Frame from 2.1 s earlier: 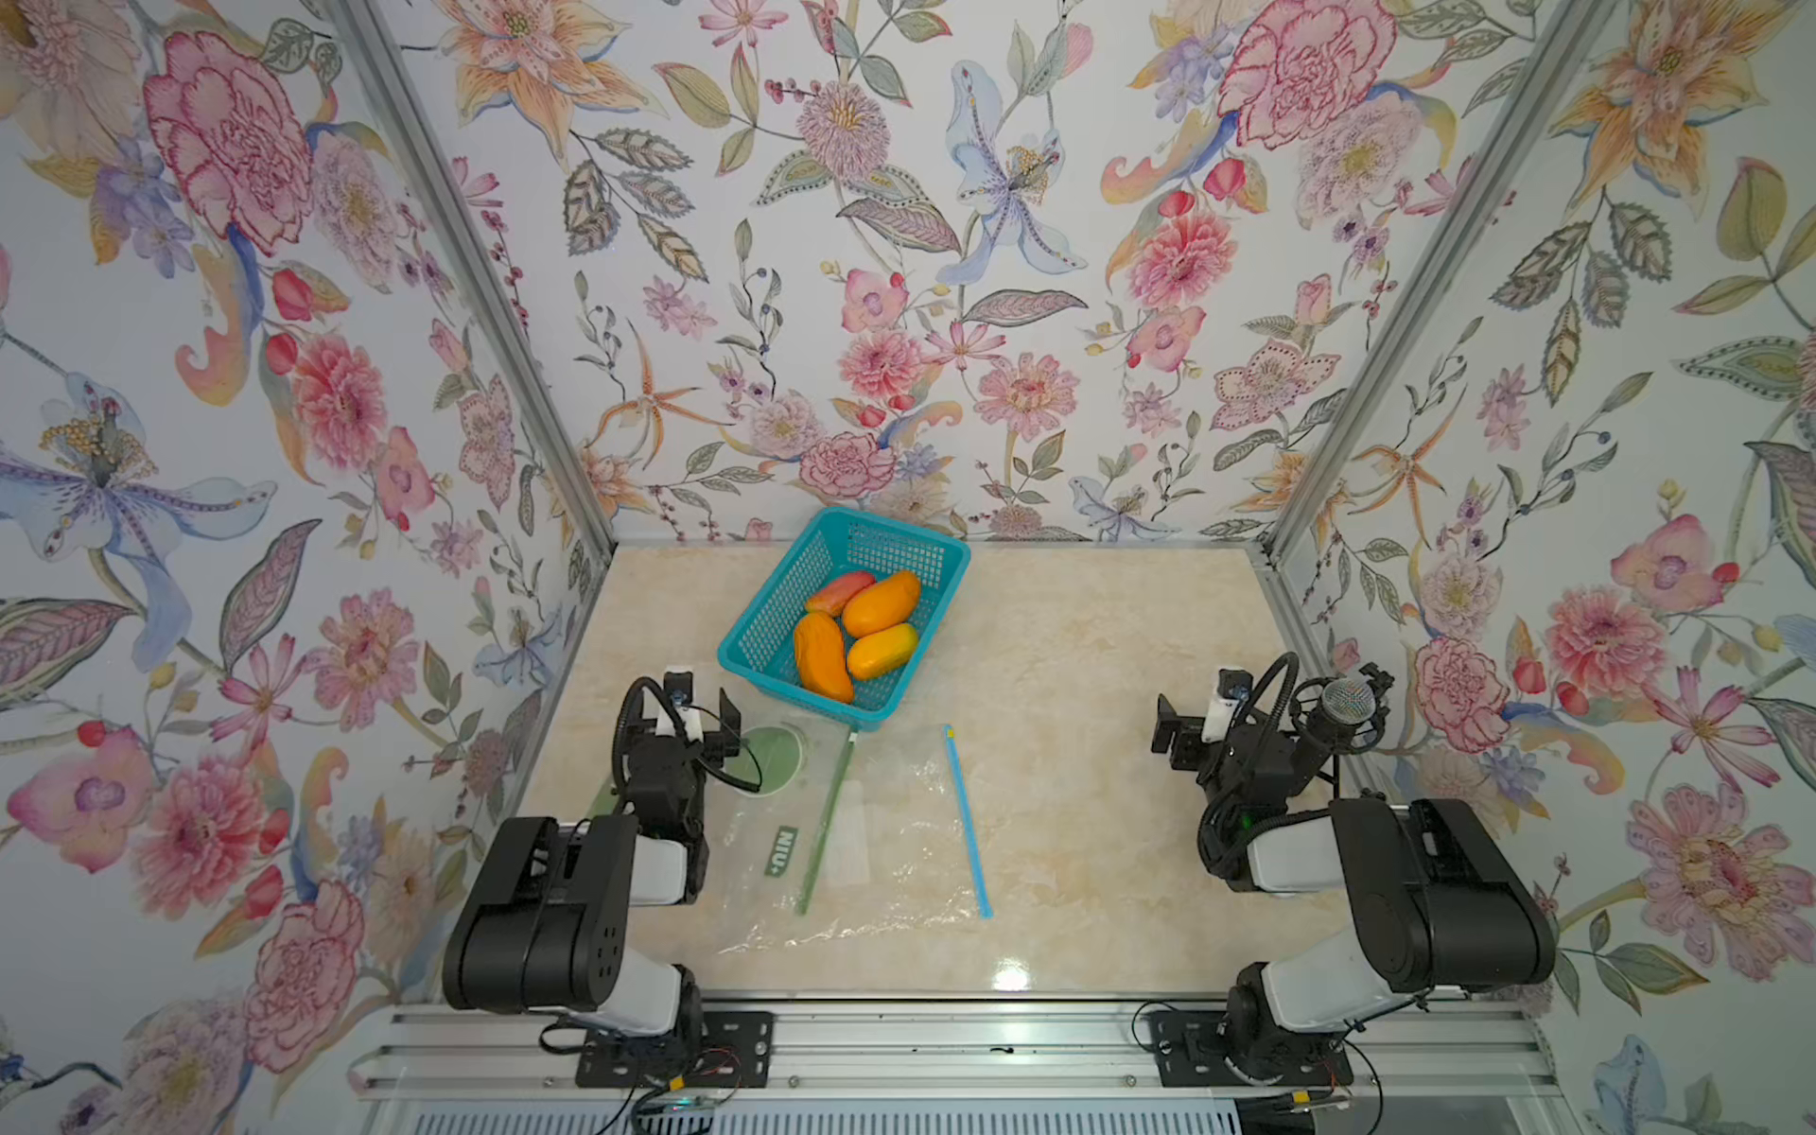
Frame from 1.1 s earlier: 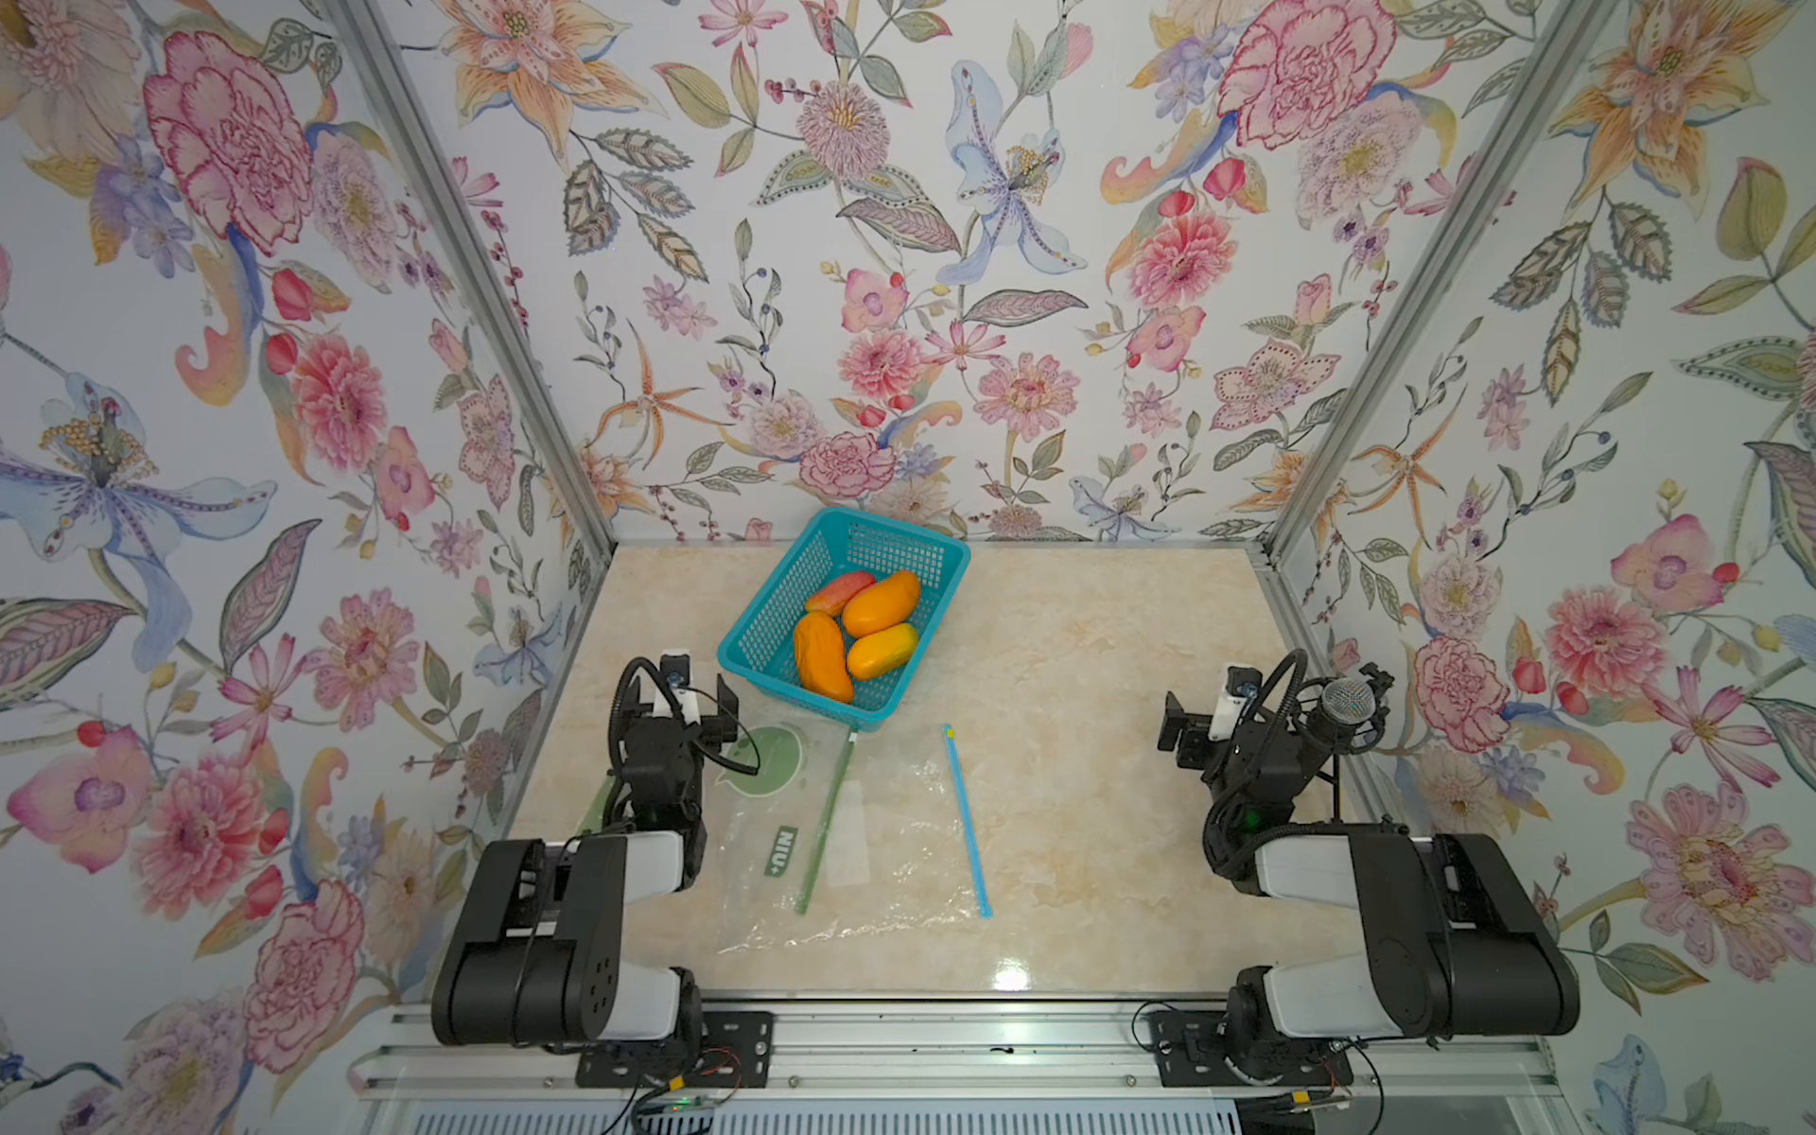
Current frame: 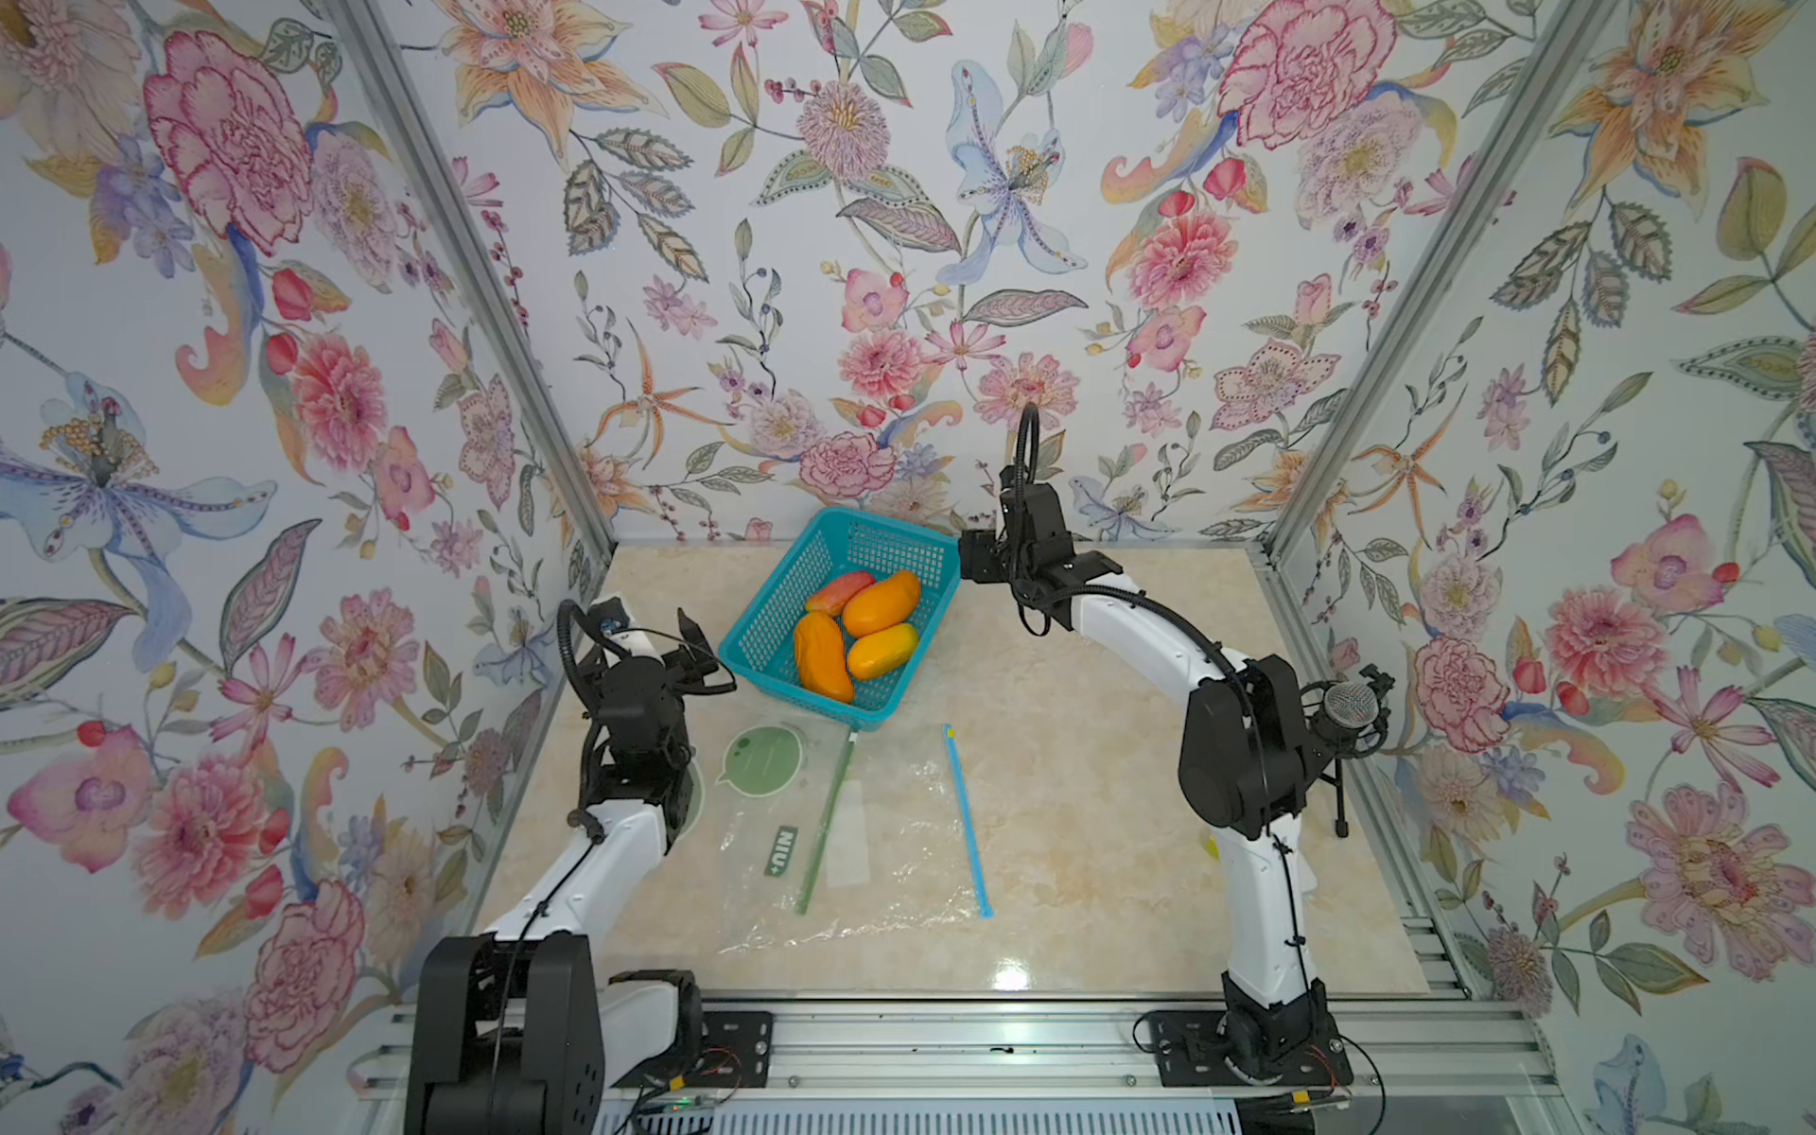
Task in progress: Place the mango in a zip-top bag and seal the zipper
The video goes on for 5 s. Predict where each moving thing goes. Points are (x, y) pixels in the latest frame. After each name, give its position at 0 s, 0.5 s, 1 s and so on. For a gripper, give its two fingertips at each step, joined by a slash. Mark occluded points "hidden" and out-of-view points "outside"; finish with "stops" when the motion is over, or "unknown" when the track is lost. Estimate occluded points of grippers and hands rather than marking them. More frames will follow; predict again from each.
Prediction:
teal plastic basket: (843, 616) (843, 616) (856, 623) (903, 647) (942, 639) (1003, 645) (1027, 655) stops
clear bag with blue zipper: (846, 834) (846, 834) (847, 845) (854, 885) (854, 885) (854, 885) (854, 885) (854, 885) (854, 885) (853, 883) (844, 871)
red mango: (840, 593) (840, 593) (848, 600) (877, 623) (929, 612) (1009, 614) (1032, 626) stops
plump orange mango: (882, 602) (882, 602) (888, 609) (920, 636) (969, 632) (1042, 645) (1061, 664) stops
long orange mango: (820, 655) (820, 655) (833, 665) (876, 698) (909, 686) (964, 681) (976, 690) stops
yellow mango: (882, 653) (882, 653) (895, 660) (946, 689) (981, 696) (1030, 705) (1039, 724) stops
robot's left gripper: (607, 641)/(682, 613) (649, 633)/(719, 610) (684, 645)/(749, 620) (735, 642)/(795, 621) (760, 610)/(819, 594) (764, 615)/(824, 599) (742, 636)/(797, 621) (789, 759)/(845, 757) (818, 805)/(867, 810) (827, 809)/(848, 810) (812, 779)/(813, 779)
robot's right gripper: (962, 544)/(1012, 542) (946, 549)/(985, 550) (953, 556)/(969, 557) (990, 569)/(998, 570) (1077, 585)/(1084, 588) (1151, 622)/(1158, 627) (1160, 635)/(1193, 655) (1081, 621)/(1133, 635) (996, 821)/(1043, 814) (983, 877)/(1022, 869) (967, 882)/(989, 876)

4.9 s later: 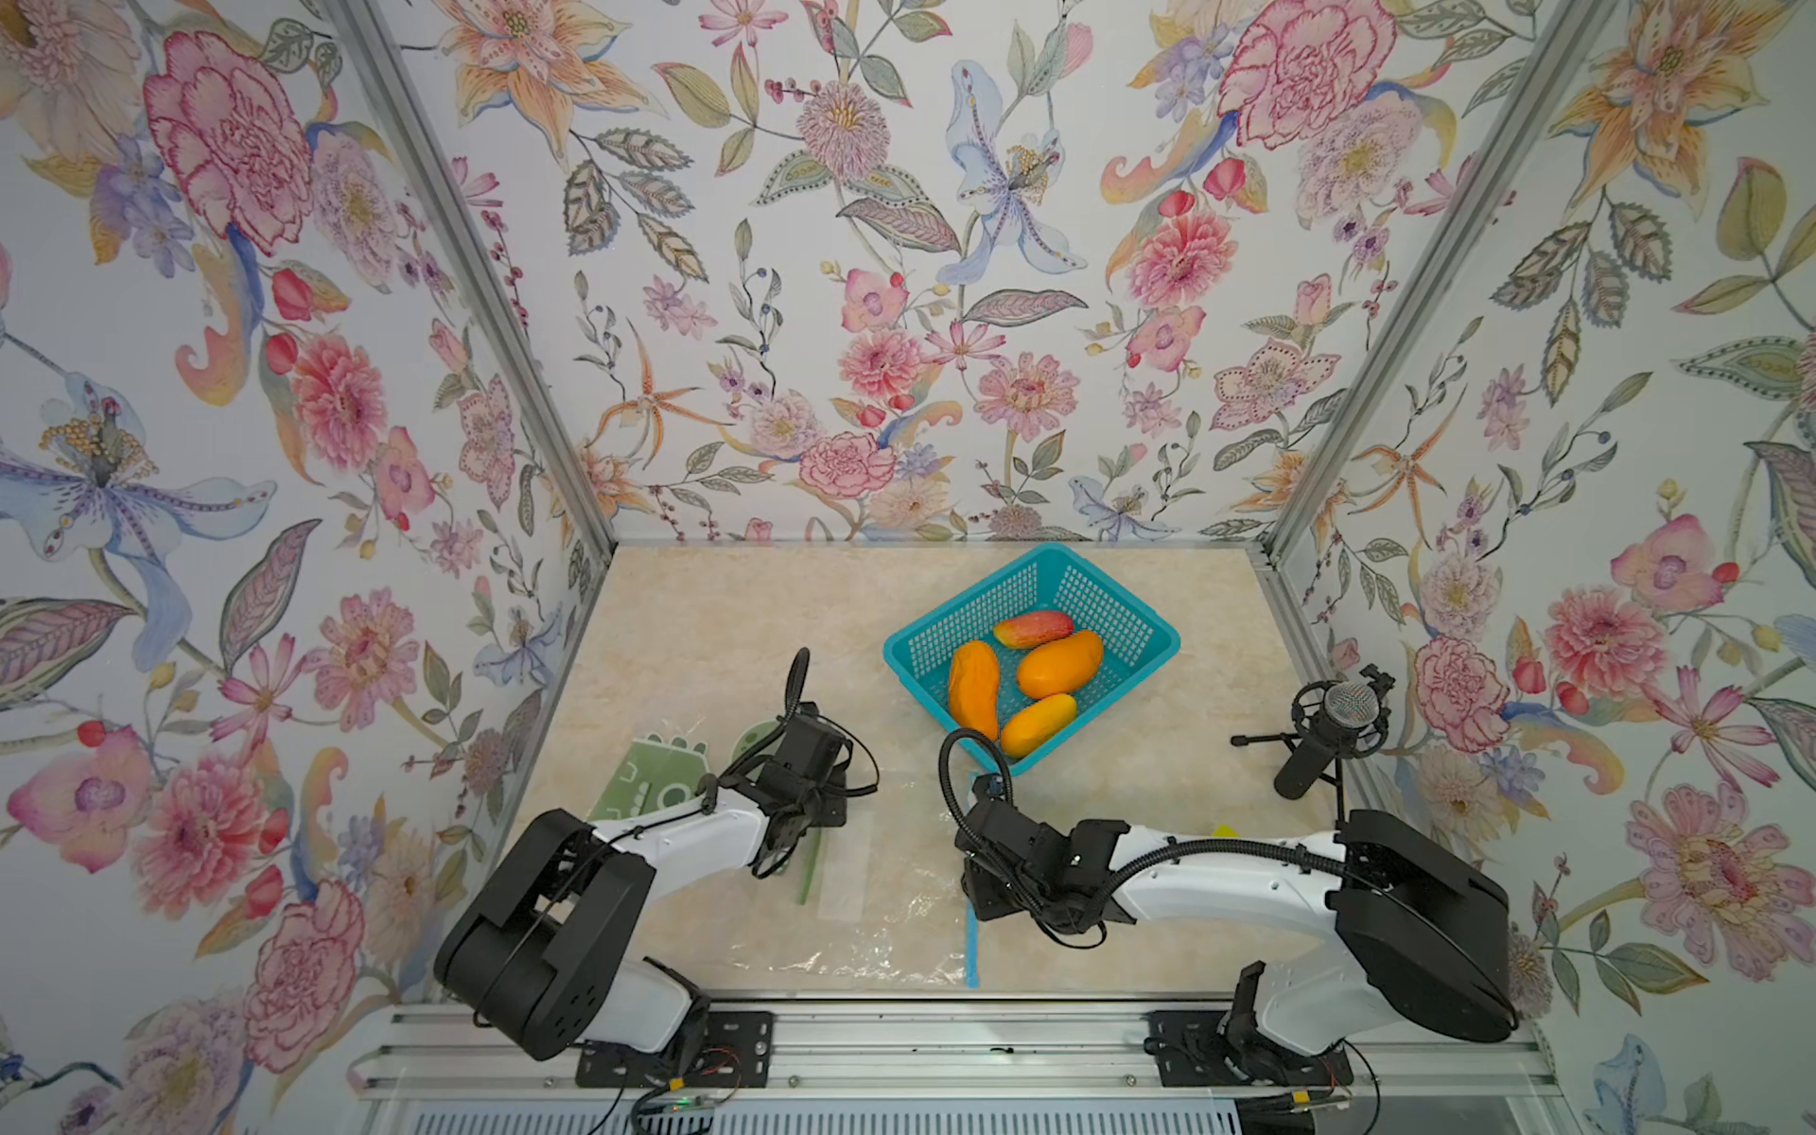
green printed zip-top bag: (723, 803) (695, 769) (716, 731) (738, 692) (743, 696) (748, 697) (754, 698) (762, 699) (771, 700) stops
clear bag with blue zipper: (851, 877) (823, 854) (816, 846) stops
robot's left gripper: (821, 790)/(822, 790) (779, 708)/(780, 708) (767, 651)/(768, 651) (796, 622)/(796, 622) (804, 621)/(804, 621) (805, 625)/(806, 625) (811, 625)/(811, 625) (782, 625)/(806, 615) (794, 619)/(828, 611) (814, 617)/(848, 610) (815, 618)/(841, 613)
robot's right gripper: (966, 884)/(995, 877) (943, 848)/(946, 847) (882, 772)/(915, 764) (846, 709)/(874, 703) (799, 697)/(821, 693) (797, 693)/(827, 689) (809, 677)/(812, 677) (821, 683)/(822, 683) stops

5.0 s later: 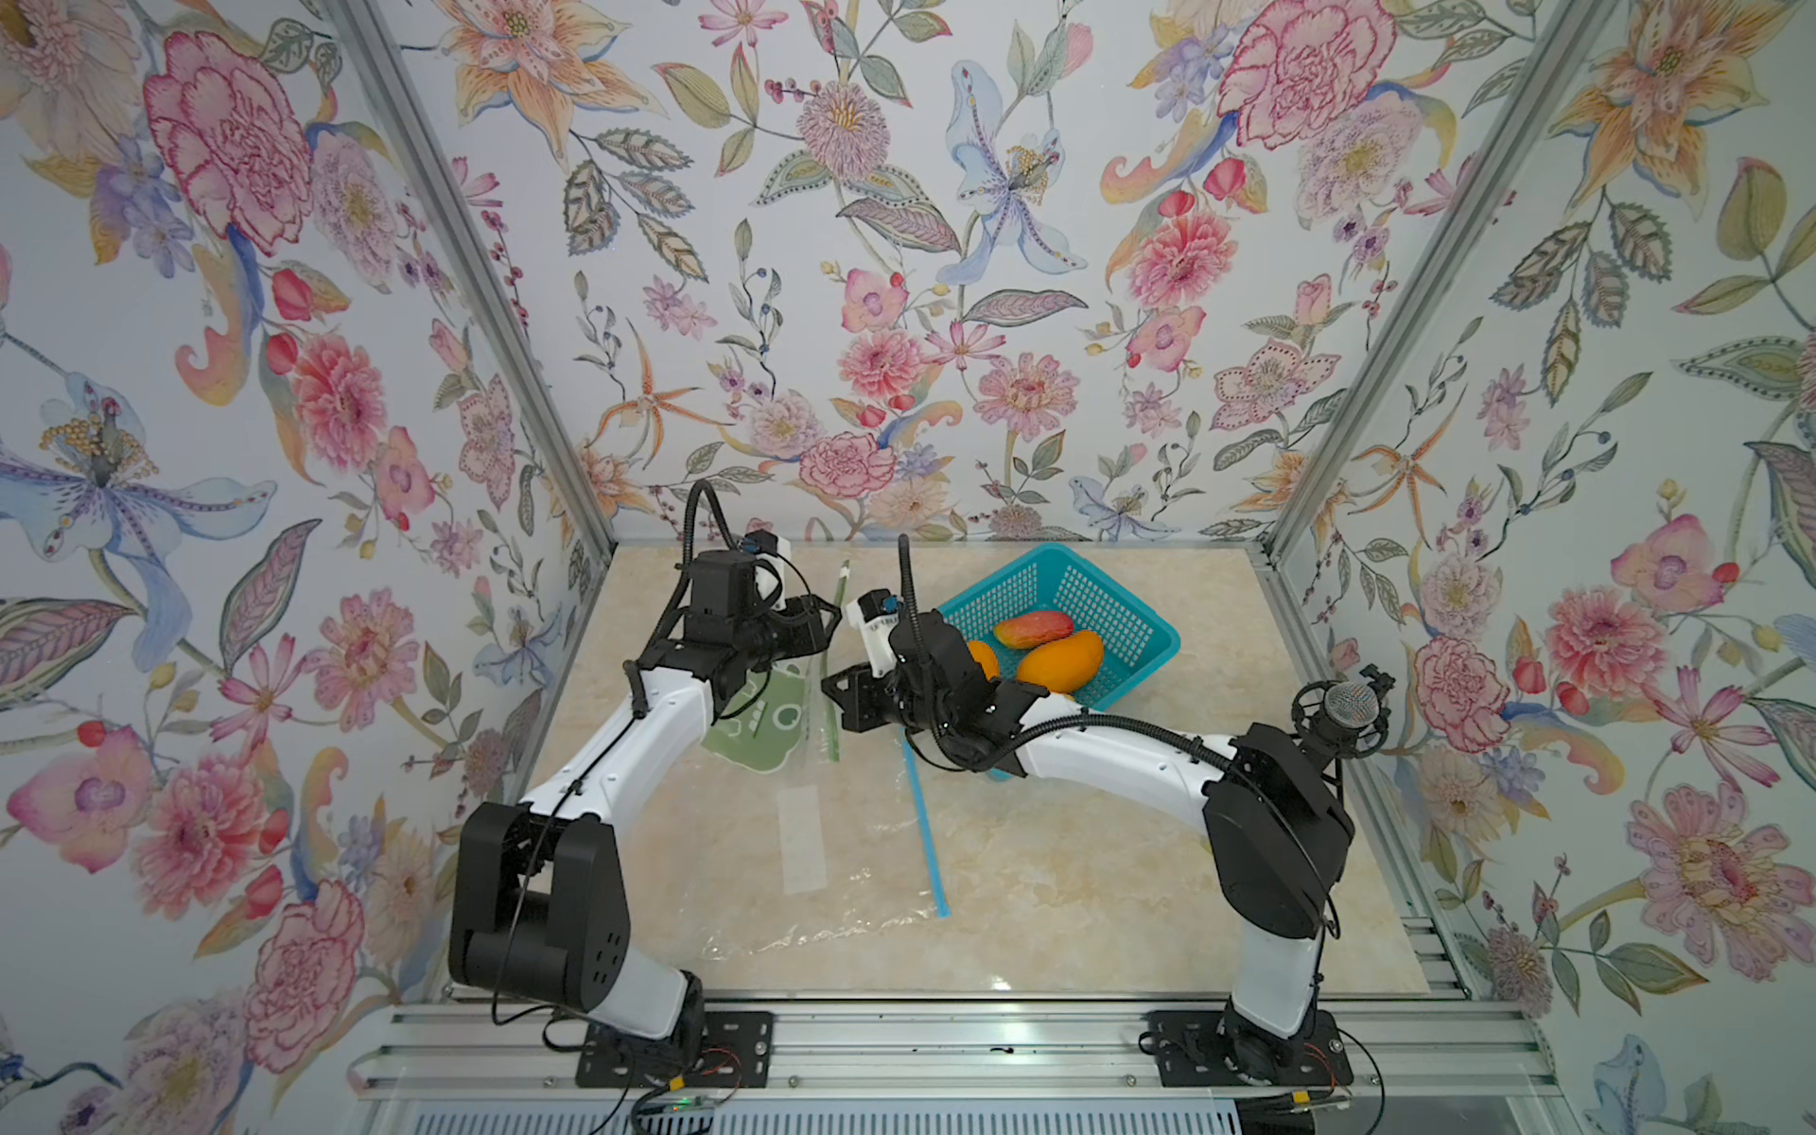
green printed zip-top bag: (777, 701) (777, 707) (777, 707) (781, 708) (786, 711) (789, 712) (791, 714) (805, 726) stops
robot's right gripper: (824, 685)/(825, 685) (823, 686)/(824, 685) (823, 685)/(824, 685) (818, 682)/(837, 677) (827, 649)/(847, 645) (814, 650)/(834, 647) (818, 653)/(820, 653) (836, 657)/(837, 656) stops

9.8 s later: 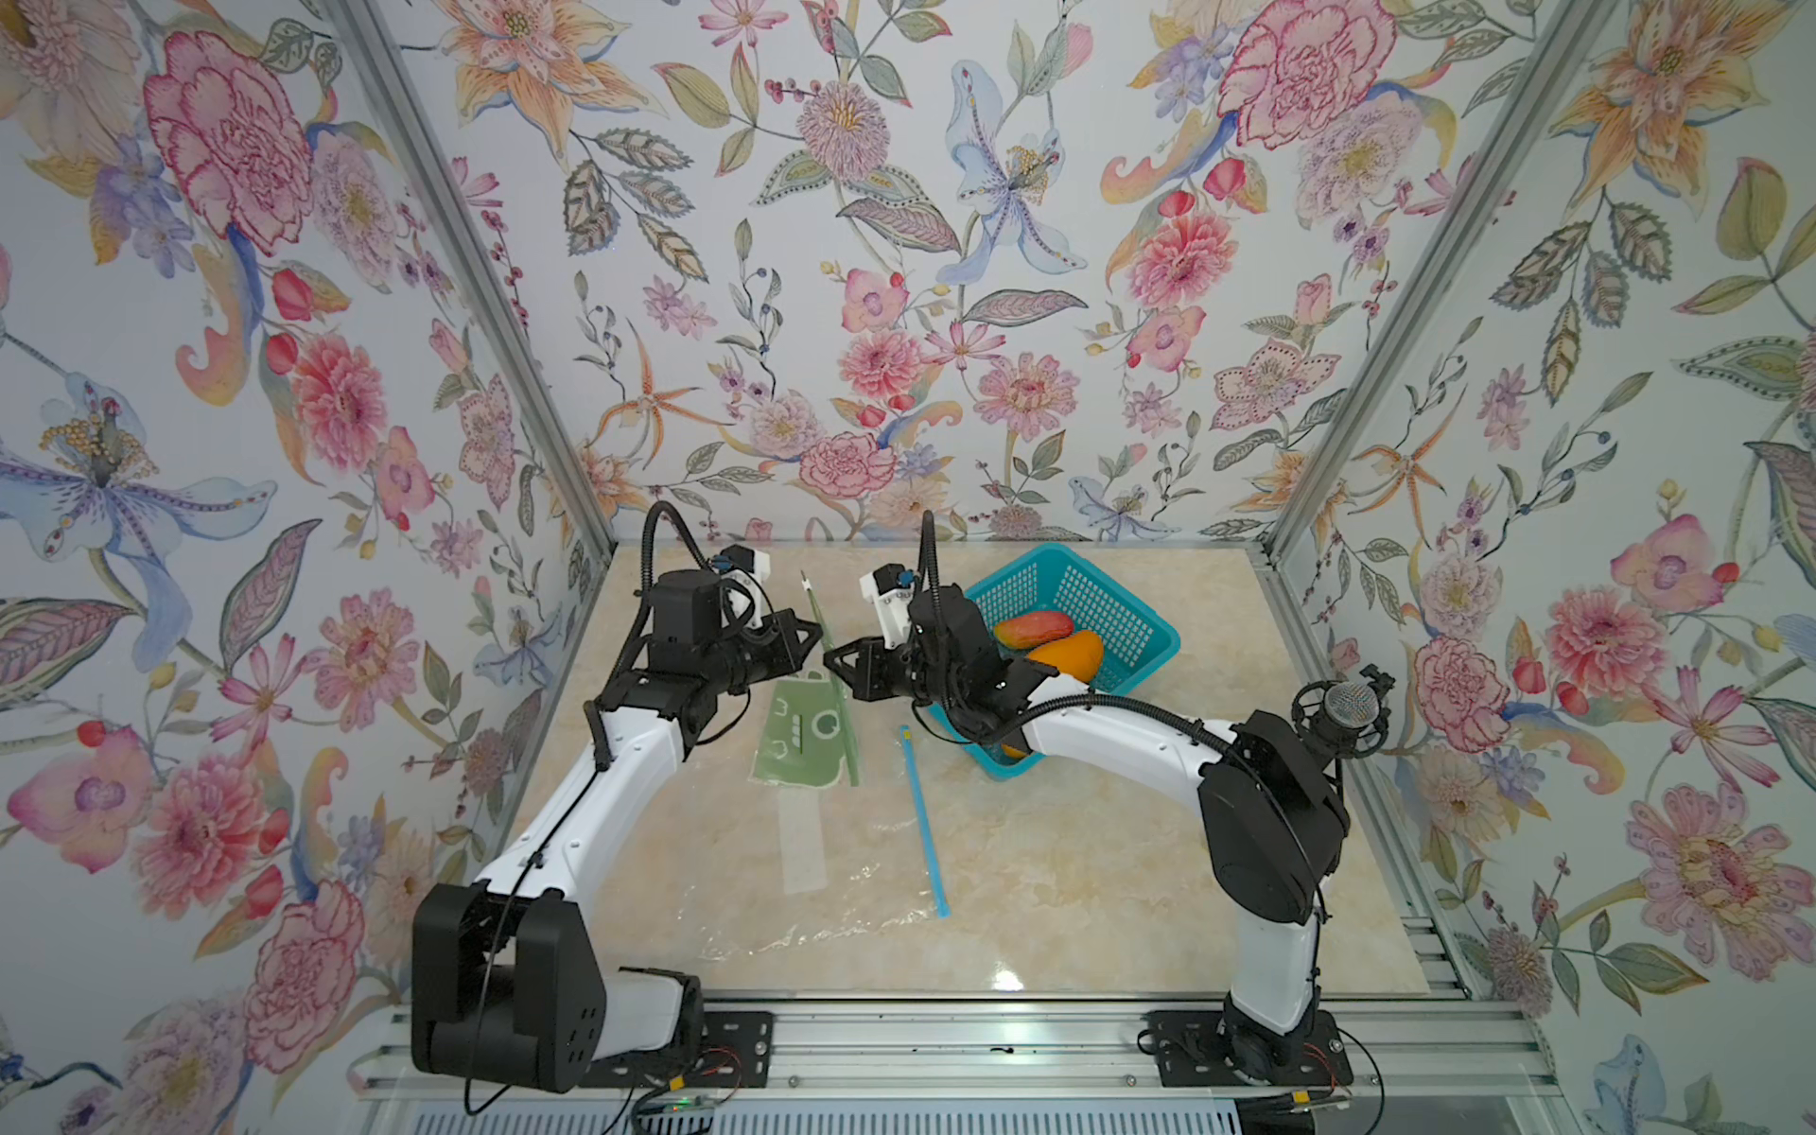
robot's left gripper: (820, 630)/(820, 630) (817, 638)/(817, 638) (743, 705)/(751, 699) (661, 717)/(714, 671) (656, 721)/(705, 678) (702, 736)/(736, 708) (703, 739)/(739, 709) (710, 733)/(744, 705) (745, 689)/(770, 673) (768, 602)/(799, 588) (795, 598)/(822, 588)
robot's right gripper: (826, 658)/(832, 657) (838, 652)/(840, 652) (866, 682)/(876, 679) (837, 762)/(869, 739) (877, 753)/(878, 752) (862, 736)/(887, 722) (848, 748)/(880, 729) (867, 735)/(868, 734) (864, 707)/(865, 707) (865, 658)/(866, 658) (849, 663)/(850, 663)

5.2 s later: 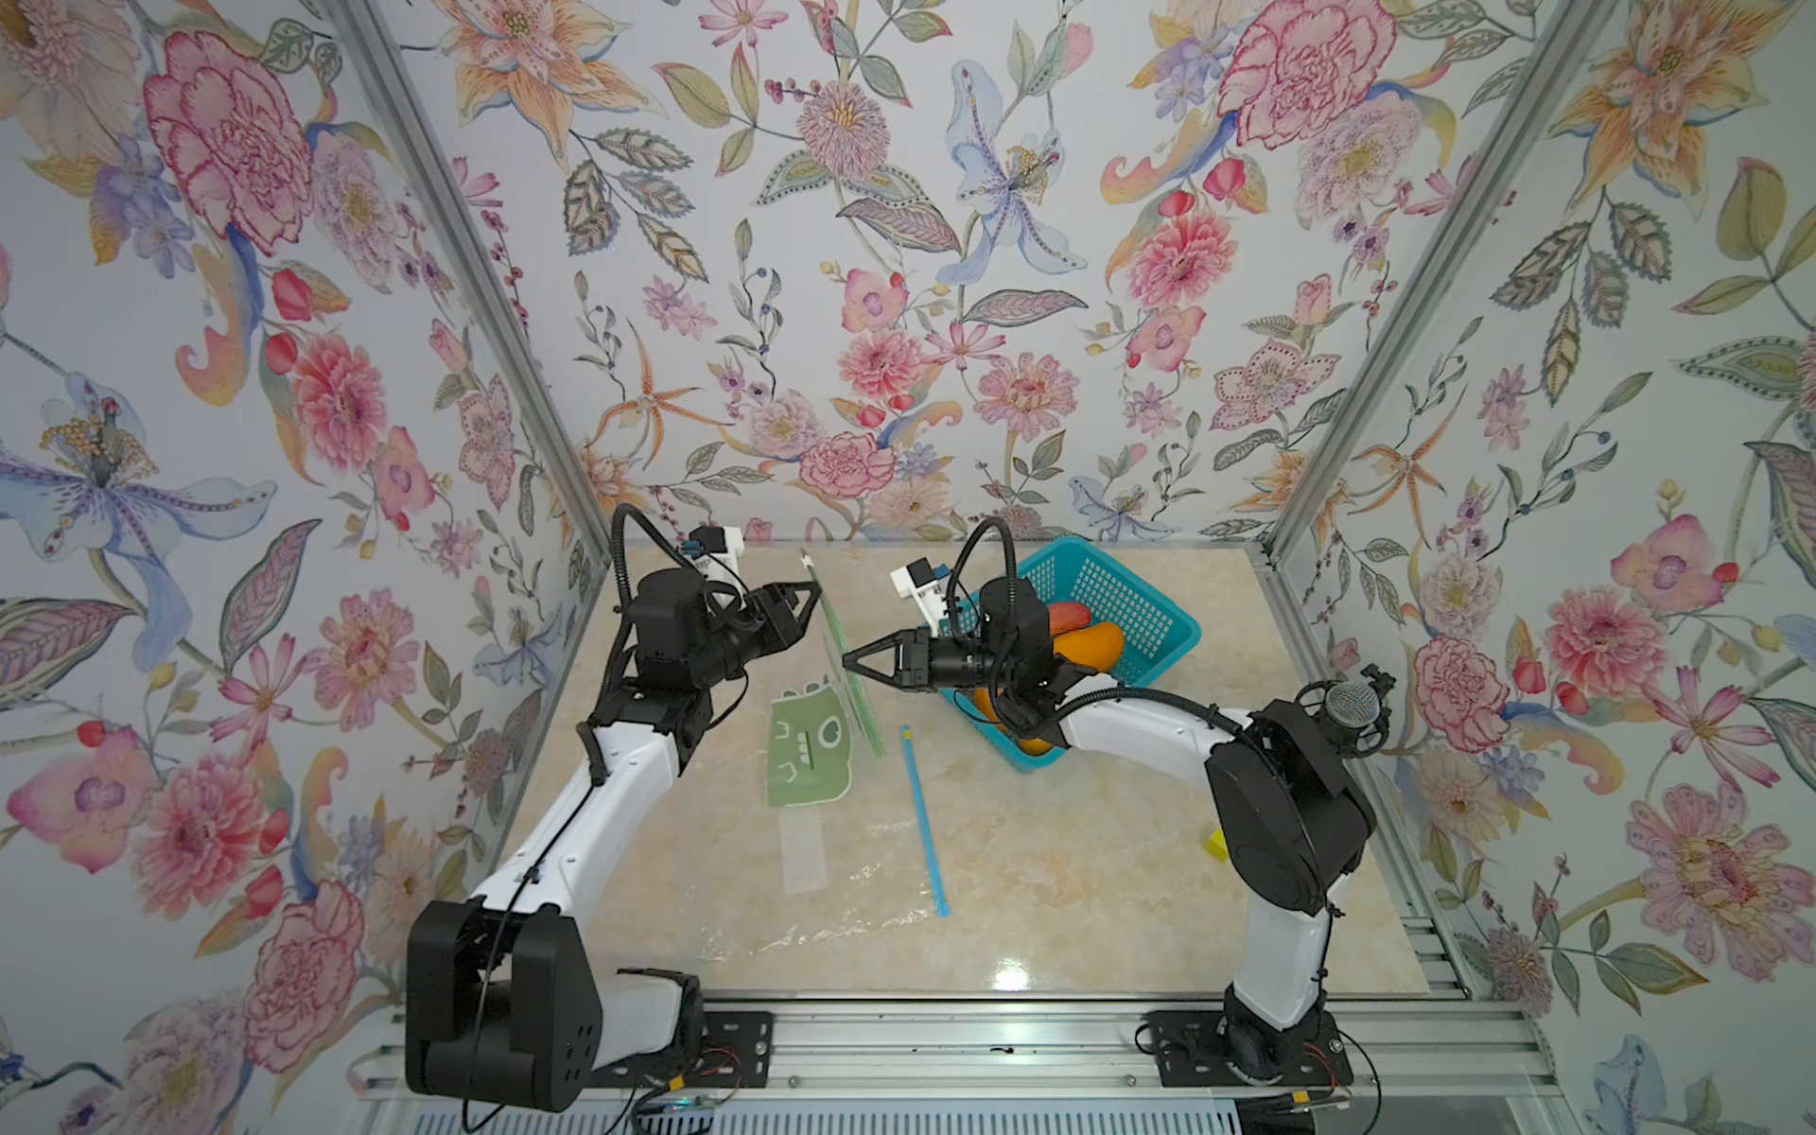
robot's left gripper: (799, 595)/(819, 587) (810, 594)/(819, 590) (800, 584)/(801, 584) (785, 597)/(786, 596) (785, 601)/(786, 601) (778, 614)/(803, 598) (793, 642)/(816, 630) (836, 648)/(856, 638) (845, 619)/(846, 618) stops
robot's right gripper: (845, 661)/(845, 661) (835, 683)/(836, 683) (839, 667)/(870, 659) (787, 724)/(830, 695) (825, 717)/(830, 713) (849, 715)/(851, 714) (857, 711)/(859, 710) (856, 711)/(857, 711) (852, 712)/(876, 706) (835, 709)/(871, 689) (844, 745)/(882, 719)

